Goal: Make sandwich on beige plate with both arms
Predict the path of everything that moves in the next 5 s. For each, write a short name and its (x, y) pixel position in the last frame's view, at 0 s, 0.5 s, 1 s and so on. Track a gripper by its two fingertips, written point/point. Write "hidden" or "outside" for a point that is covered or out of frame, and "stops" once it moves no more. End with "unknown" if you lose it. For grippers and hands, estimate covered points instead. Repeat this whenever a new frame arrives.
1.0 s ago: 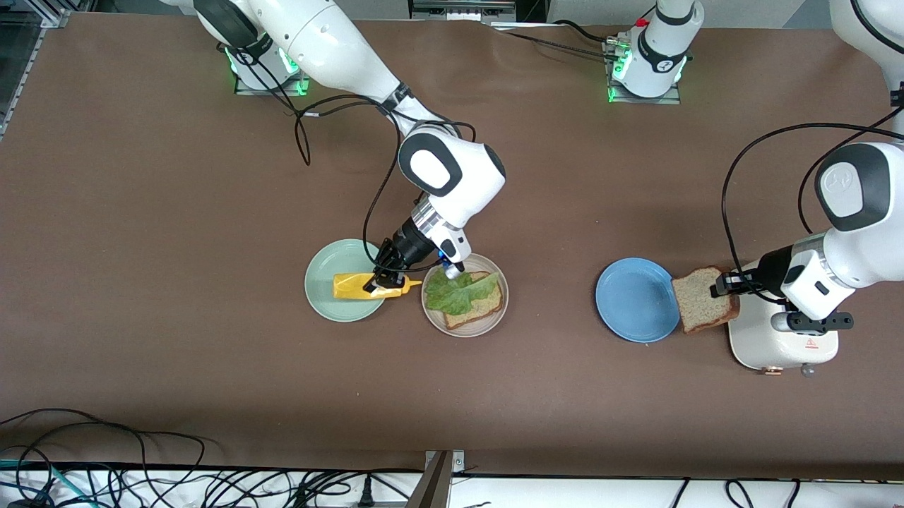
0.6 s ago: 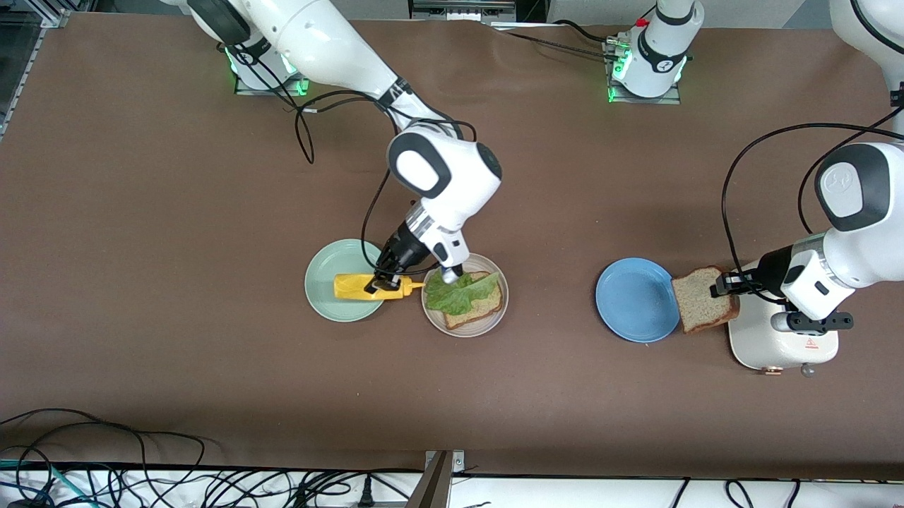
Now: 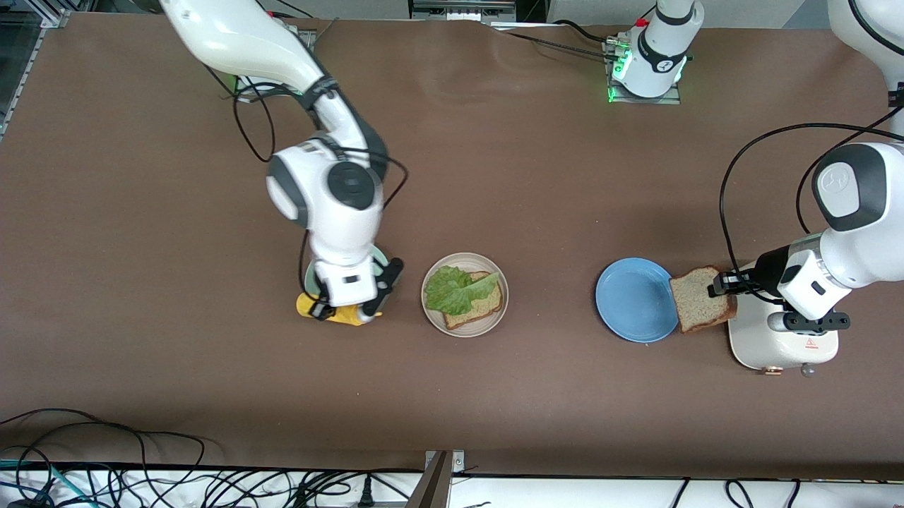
yellow mustard bottle: (333, 309) (305, 315) (266, 312) (254, 302) (253, 293) (253, 289) (254, 288) (262, 282) (267, 277) stops
slice of bread: (702, 299) (678, 298) (640, 292) (583, 284) (519, 287) (485, 290) (468, 293) stops
robot's left gripper: (709, 292)/(713, 292) (688, 291)/(691, 291) (648, 286)/(651, 286) (590, 276)/(593, 275) (529, 278)/(531, 276) (495, 288)/(497, 287) (474, 288)/(477, 286) (470, 287)/(473, 285) (466, 286)/(468, 285) (465, 288)/(471, 285) (465, 293)/(485, 283)
robot's right gripper: (328, 314)/(329, 312) (287, 314)/(288, 313) (264, 314)/(266, 313) (260, 306)/(261, 304) (256, 295)/(257, 293) (262, 293)/(262, 292) (260, 291)/(261, 289) (270, 285)/(270, 283) (270, 289)/(275, 274) (243, 292)/(256, 256) (200, 279)/(214, 243)

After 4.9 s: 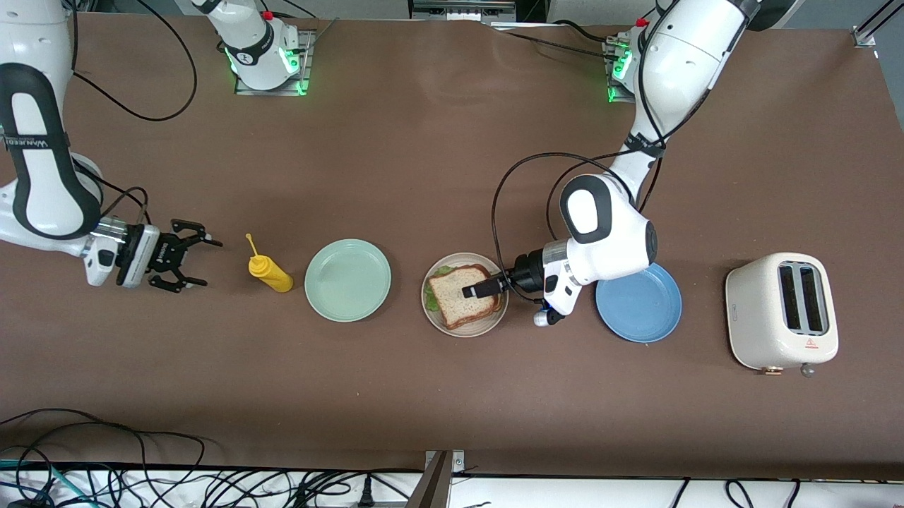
robot's left gripper: (464, 292)/(482, 283) (476, 299)/(499, 290) (491, 303)/(517, 298) (514, 305)/(543, 301) (571, 295)/(604, 292) (625, 281)/(665, 279) (682, 258)/(728, 256) (715, 239)/(764, 239) (734, 214)/(787, 215) (759, 185)/(816, 191) (775, 163)/(836, 169)
robot's right gripper: (206, 281)/(220, 246) (162, 259)/(184, 226) (129, 216)/(169, 199) (59, 183)/(112, 184) (26, 161)/(81, 172) (39, 161)/(91, 171) (37, 164)/(91, 175) (42, 165)/(96, 175) stops

